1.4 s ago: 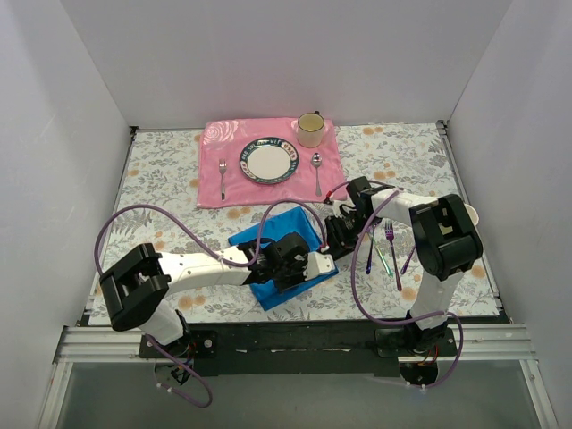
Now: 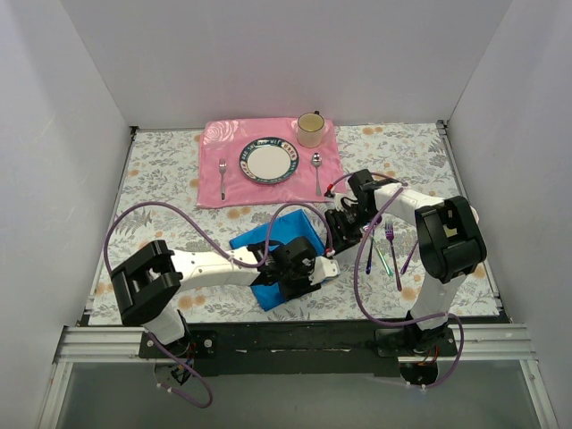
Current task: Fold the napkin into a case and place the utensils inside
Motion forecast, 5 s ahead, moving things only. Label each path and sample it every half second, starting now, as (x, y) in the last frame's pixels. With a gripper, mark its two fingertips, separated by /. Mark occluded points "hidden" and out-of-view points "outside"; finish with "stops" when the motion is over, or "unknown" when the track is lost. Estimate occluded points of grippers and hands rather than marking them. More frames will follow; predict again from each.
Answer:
robot's left gripper: (297, 286)/(300, 296) (294, 288)/(296, 295) (280, 293)/(279, 299) (274, 230)/(287, 256) (264, 227)/(277, 221) (257, 240)/(268, 225) (257, 240)/(267, 224) (256, 241)/(267, 225) (259, 231)/(265, 217) (263, 227)/(266, 214) (264, 229)/(266, 221)
robot's right gripper: (325, 254)/(332, 253) (327, 262)/(335, 262) (323, 260)/(334, 260) (308, 224)/(318, 220) (290, 244)/(301, 244) (295, 259)/(305, 261) (291, 263)/(296, 262) (297, 292)/(304, 296) (286, 262)/(290, 264) (271, 218)/(275, 220) (273, 225)/(274, 226)

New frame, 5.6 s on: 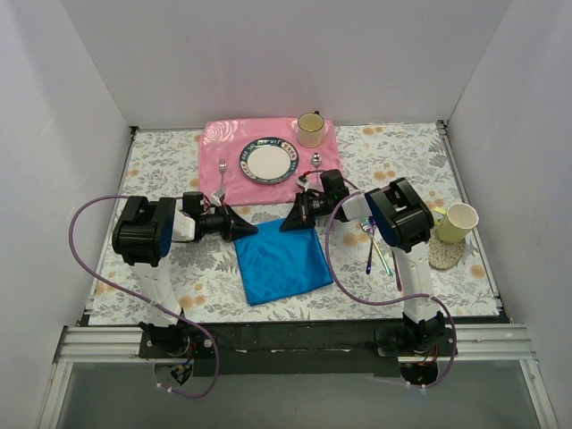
robot's left gripper: (256, 230)/(257, 229) (254, 231)/(255, 229) (253, 231)/(254, 230) (253, 231)/(254, 230) (253, 231)/(254, 230) (253, 231)/(254, 230) (269, 204)/(270, 202) (278, 231)/(279, 230) (273, 238)/(274, 237) stops
robot's right gripper: (281, 228)/(281, 228) (265, 214)/(267, 217) (258, 218)/(263, 223) (259, 214)/(265, 221) (272, 207)/(277, 216) (277, 204)/(282, 215) (281, 195)/(284, 204) (279, 223)/(284, 236) (283, 226)/(287, 240) (289, 224)/(292, 239) (284, 235)/(287, 247)

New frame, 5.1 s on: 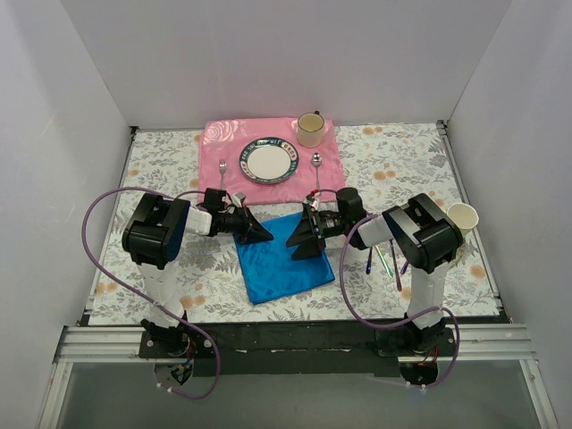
robot's left gripper: (271, 237)/(272, 236) (271, 238)/(272, 236) (271, 237)/(272, 236) (271, 237)/(271, 236) (271, 237)/(271, 236) (278, 223)/(281, 216) (274, 240)/(279, 224) (262, 236)/(264, 219) (246, 203)/(255, 204) (261, 259)/(262, 265) (263, 276)/(263, 283)
robot's right gripper: (285, 244)/(291, 256) (297, 255)/(302, 265) (293, 262)/(298, 269) (297, 277)/(303, 286) (303, 277)/(309, 286) (294, 248)/(297, 249) (302, 262)/(307, 264) (304, 262)/(308, 264) (297, 241)/(301, 242) (310, 243)/(315, 241) (310, 245)/(315, 244)

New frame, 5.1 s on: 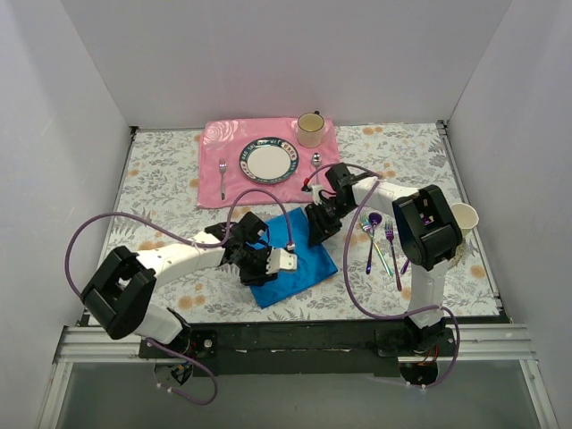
robot's left gripper: (263, 275)/(262, 285) (263, 293)/(259, 303) (259, 292)/(251, 307) (263, 294)/(258, 305) (261, 300)/(259, 303) (268, 291)/(267, 292) (275, 253)/(275, 255) (281, 229)/(281, 231) (286, 216)/(286, 217) (289, 215)/(289, 216) (291, 213)/(291, 215)
robot's right gripper: (309, 246)/(314, 244) (303, 237)/(308, 235) (303, 238)/(308, 235) (303, 238)/(309, 236) (304, 239)/(309, 237) (304, 239)/(309, 237) (305, 238)/(313, 235) (310, 232)/(319, 230) (316, 228)/(322, 227) (317, 234)/(322, 234) (318, 238)/(322, 238)

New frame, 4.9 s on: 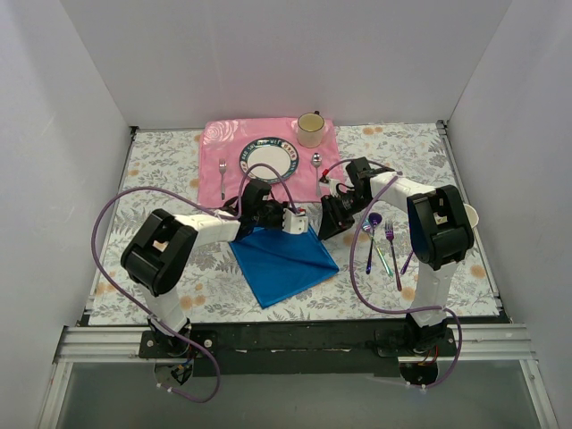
robot's left gripper: (290, 214)/(290, 215) (293, 209)/(293, 211) (293, 209)/(293, 211) (294, 208)/(293, 213) (263, 165)/(268, 176) (250, 214)/(259, 221) (254, 221)/(261, 225) (254, 219)/(262, 223) (255, 224)/(262, 226) (259, 231)/(265, 228) (268, 239)/(274, 227)
robot's right gripper: (318, 238)/(323, 238) (318, 240)/(323, 240) (318, 240)/(322, 240) (319, 242)/(322, 242) (317, 229)/(321, 228) (298, 205)/(304, 202) (291, 208)/(298, 204) (290, 214)/(295, 211) (293, 212)/(293, 212) stops

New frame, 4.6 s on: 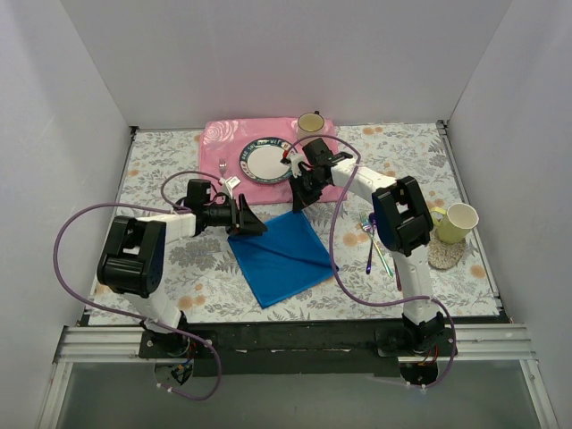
robot's left gripper: (262, 233)/(268, 229) (271, 237)/(277, 224) (274, 237)/(279, 224) (273, 242)/(279, 228) stops
robot's right gripper: (294, 211)/(294, 211) (295, 210)/(295, 210) (295, 208)/(295, 208) (294, 209)/(296, 208) (281, 209)/(295, 203) (273, 253)/(281, 255) (277, 260)/(284, 265) (288, 261)/(293, 268) (295, 263)/(300, 271) (299, 263)/(304, 272) (300, 257)/(303, 262)

